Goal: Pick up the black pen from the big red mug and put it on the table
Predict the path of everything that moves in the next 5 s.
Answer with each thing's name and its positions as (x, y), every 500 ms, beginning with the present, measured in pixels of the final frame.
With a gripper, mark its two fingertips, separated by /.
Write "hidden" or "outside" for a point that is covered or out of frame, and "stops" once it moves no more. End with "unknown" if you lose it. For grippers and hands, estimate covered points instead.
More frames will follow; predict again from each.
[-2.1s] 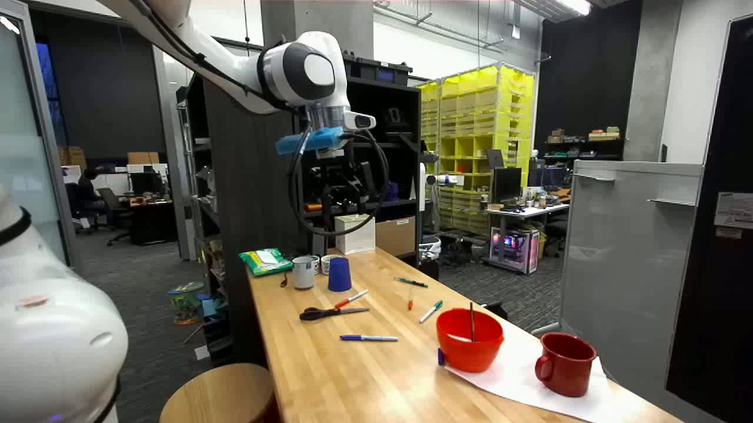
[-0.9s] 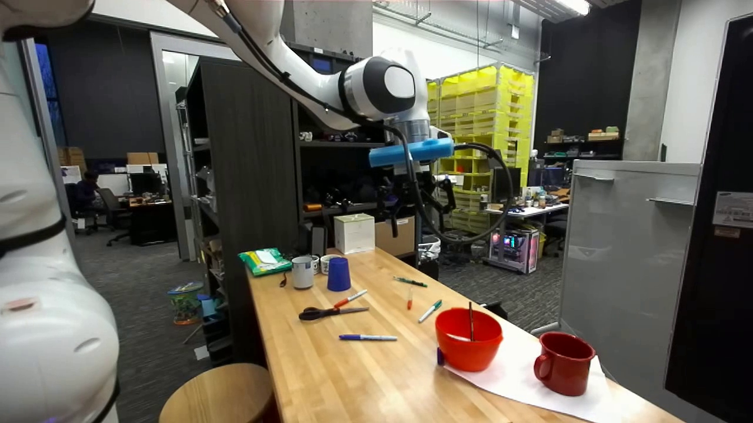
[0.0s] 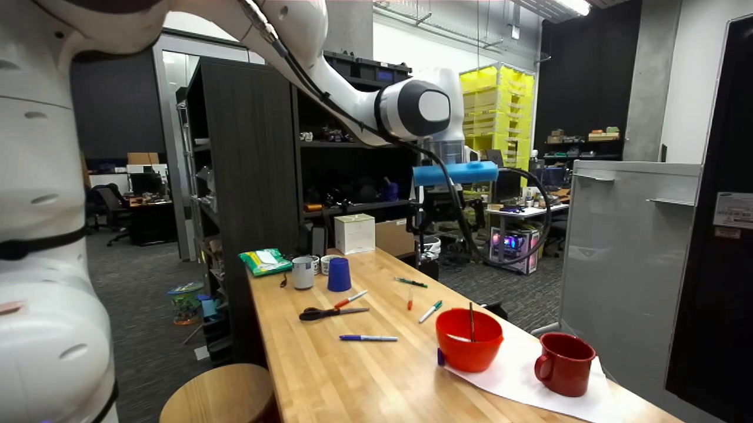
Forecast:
black pen: (473, 330) (473, 330) (473, 330) (473, 330) (473, 330) (473, 330) (473, 330) (471, 331) (472, 330) (473, 319) (469, 301)
gripper: (467, 252)/(424, 254) (491, 271)/(449, 274) (492, 276)/(451, 278) (487, 309)/(446, 306) (492, 322)/(452, 318) (487, 324)/(448, 320) (485, 329)/(447, 324) (476, 333)/(455, 331) (471, 329)/(467, 329) (473, 313)/(469, 313) (470, 291)/(466, 291)

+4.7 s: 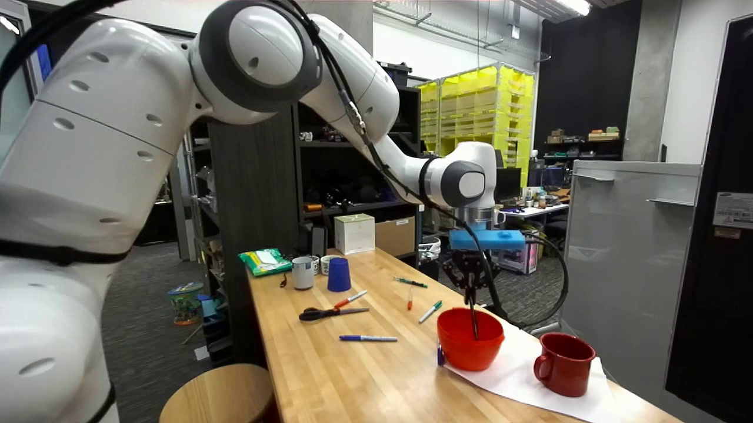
black pen: (473, 314) (466, 294) (437, 294) (406, 296) (379, 298) (376, 303) (377, 306) (385, 304) stops
gripper: (472, 305)/(468, 305) (469, 287)/(464, 287) (421, 278)/(417, 277) (379, 281)/(376, 281) (372, 293)/(369, 293) (366, 299)/(363, 298) (367, 301)/(365, 301) (378, 299)/(375, 299) (383, 295)/(381, 295) (389, 291)/(380, 292) (400, 282)/(380, 285)

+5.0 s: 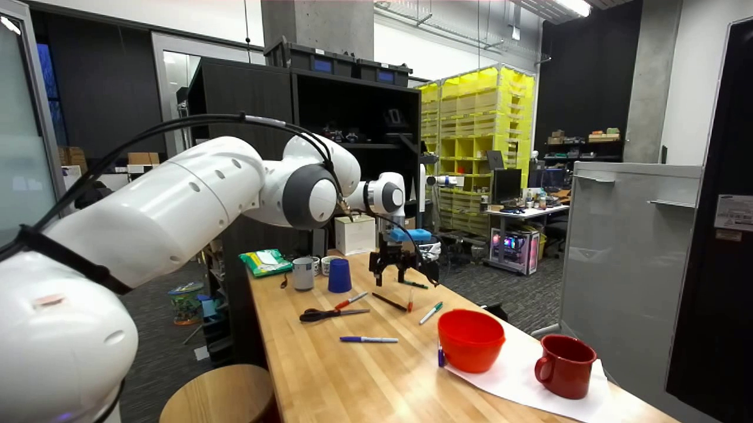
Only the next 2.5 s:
gripper: (400, 282)/(380, 285) (421, 271)/(395, 275) (430, 271)/(400, 273) (427, 279)/(393, 276) (412, 306)/(375, 294) (401, 317)/(364, 300)

